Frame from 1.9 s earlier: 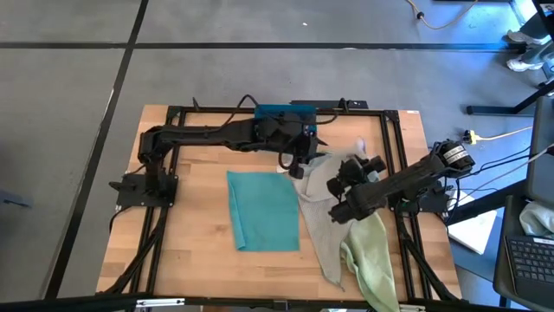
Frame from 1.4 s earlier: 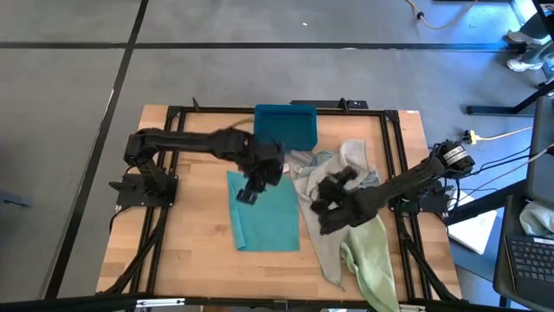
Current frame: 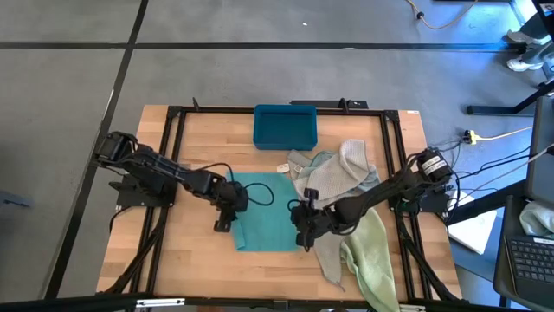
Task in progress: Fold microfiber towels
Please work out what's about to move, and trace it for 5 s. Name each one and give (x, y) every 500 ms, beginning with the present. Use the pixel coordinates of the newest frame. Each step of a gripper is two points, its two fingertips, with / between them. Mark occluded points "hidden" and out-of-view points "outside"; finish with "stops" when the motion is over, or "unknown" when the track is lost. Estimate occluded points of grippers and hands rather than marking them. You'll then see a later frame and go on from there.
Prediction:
teal microfiber towel: (263, 211) (255, 212) (250, 212) (250, 212) (247, 215) (244, 218) (243, 220) stops
robot's left gripper: (238, 212)/(236, 219) (215, 214)/(214, 220) (228, 198)/(228, 205) (238, 205)/(239, 211) (227, 221)/(227, 227) (225, 225)/(225, 232) (222, 230)/(221, 237) (214, 233)/(213, 240) (214, 229)/(213, 236) (234, 236)/(232, 244) (221, 250)/(219, 257)
robot's right gripper: (291, 217)/(292, 208) (287, 219)/(288, 211) (272, 220)/(272, 212) (271, 220)/(272, 212) (274, 221)/(275, 212) (264, 220)/(265, 212) (258, 233)/(258, 225) (260, 237)/(259, 229) (253, 225)/(253, 217) (249, 210)/(250, 202) (252, 210)/(252, 202)

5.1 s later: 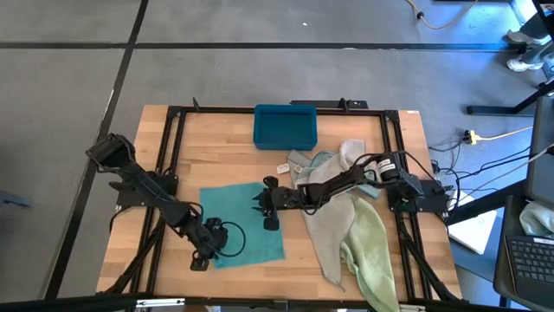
teal microfiber towel: (242, 224) (238, 227) stops
robot's left gripper: (219, 252)/(217, 259) (201, 261)/(199, 267) (202, 260)/(200, 267) (208, 259)/(206, 266) (201, 264)/(198, 271) (200, 264)/(196, 271) (201, 263)/(197, 269) (196, 274)/(196, 274) (204, 266)/(204, 266) (211, 259)/(211, 259) (212, 250)/(212, 250)
robot's right gripper: (253, 207)/(253, 199) (257, 204)/(257, 197) (257, 210)/(257, 202) (269, 241)/(267, 233) (275, 262)/(273, 253) (276, 271)/(273, 262) (278, 264)/(274, 258) (279, 264)/(275, 257) (281, 267)/(277, 260) (277, 273)/(273, 266) (273, 271)/(269, 263)

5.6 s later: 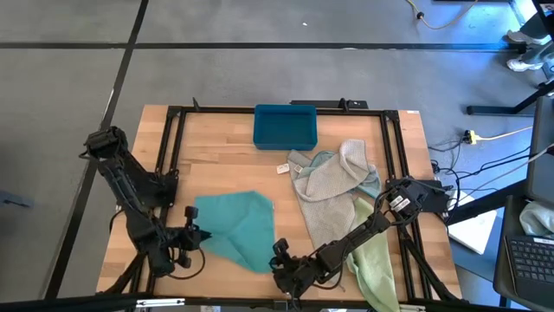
teal microfiber towel: (236, 229) (236, 227) (236, 226) (235, 225) (234, 223) (234, 219) (233, 214) (231, 211) stops
robot's left gripper: (212, 235)/(212, 235) (211, 232)/(211, 232) (208, 231)/(208, 231) (205, 231)/(205, 231) (202, 231)/(202, 231) (201, 227)/(201, 227) (199, 208)/(199, 208) (198, 200)/(198, 200) (198, 196)/(198, 196) (199, 197)/(199, 197) (198, 197)/(200, 201)
robot's right gripper: (273, 270)/(270, 262) (267, 269)/(266, 260) (269, 270)/(267, 261) (270, 268)/(269, 259) (272, 261)/(272, 261) (269, 236)/(269, 236) (270, 213)/(270, 212) (268, 195)/(268, 194) (266, 191)/(266, 191) stops

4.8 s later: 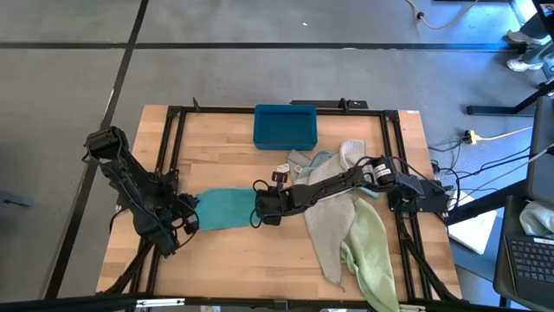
robot's left gripper: (198, 198)/(199, 200) (197, 197)/(199, 201) (201, 213)/(202, 217) (204, 224)/(203, 231) (205, 226)/(204, 235) (205, 222)/(205, 231) (206, 223)/(205, 233) (205, 227)/(205, 232) (201, 225)/(201, 225) (189, 202)/(189, 202) (189, 201)/(189, 201)
robot's right gripper: (267, 193)/(267, 192) (266, 192)/(268, 184) (262, 195)/(266, 184) (267, 223)/(267, 211) (272, 223)/(272, 212) (270, 222)/(270, 210) (271, 221)/(270, 218) (271, 220)/(271, 220) (265, 220)/(265, 220) (269, 211)/(269, 210) (268, 209)/(268, 209)

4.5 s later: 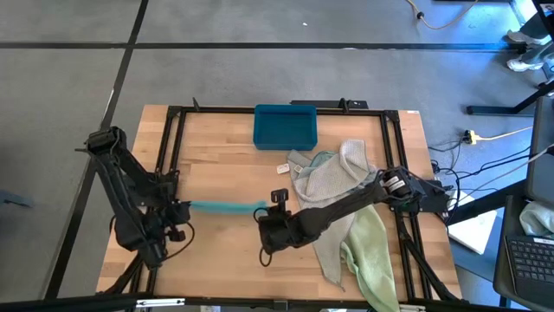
teal microfiber towel: (228, 207) (229, 210) (226, 223) (222, 216) (227, 207) (237, 209) (235, 224) (230, 235) (227, 237) stops
robot's left gripper: (189, 202)/(189, 202) (189, 201)/(189, 201) (189, 201)/(189, 201) (189, 202)/(189, 202) (193, 200)/(193, 200) (202, 209)/(202, 209) (198, 236)/(198, 236) (196, 242)/(196, 242) (189, 245)/(188, 248) (188, 239)/(186, 245) (186, 232)/(185, 238)
robot's right gripper: (269, 211)/(269, 210) (268, 209)/(268, 209) (252, 240)/(252, 239) (259, 226)/(259, 226) (266, 207)/(266, 207) (273, 216)/(273, 216) (271, 251)/(271, 251) (272, 258)/(270, 252) (271, 247)/(270, 237) (268, 241)/(263, 235) (263, 249)/(257, 244)

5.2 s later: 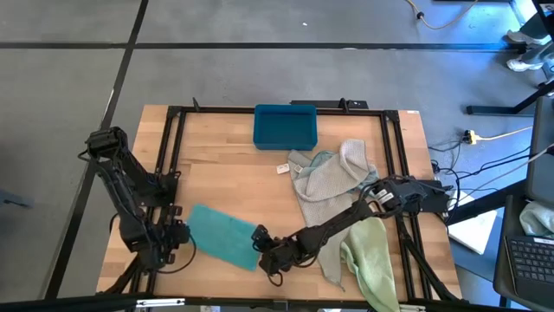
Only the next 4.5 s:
teal microfiber towel: (223, 237) (223, 235) (220, 234) (218, 232) (215, 230) stops
robot's left gripper: (187, 231)/(186, 237) (185, 225)/(185, 232) (182, 224)/(182, 231) (182, 228)/(182, 235) (176, 233)/(177, 240) (175, 235)/(176, 242) (190, 232)/(191, 239) (206, 222)/(208, 229) (210, 217)/(213, 223) (206, 220)/(209, 228)
robot's right gripper: (261, 249)/(255, 243) (258, 245)/(257, 244) (265, 249)/(265, 249) (261, 247)/(261, 247) (229, 228)/(229, 228) (221, 228)/(221, 227) (215, 221)/(215, 221) (216, 219)/(216, 218) (213, 214)/(212, 212) (214, 220)/(209, 211)

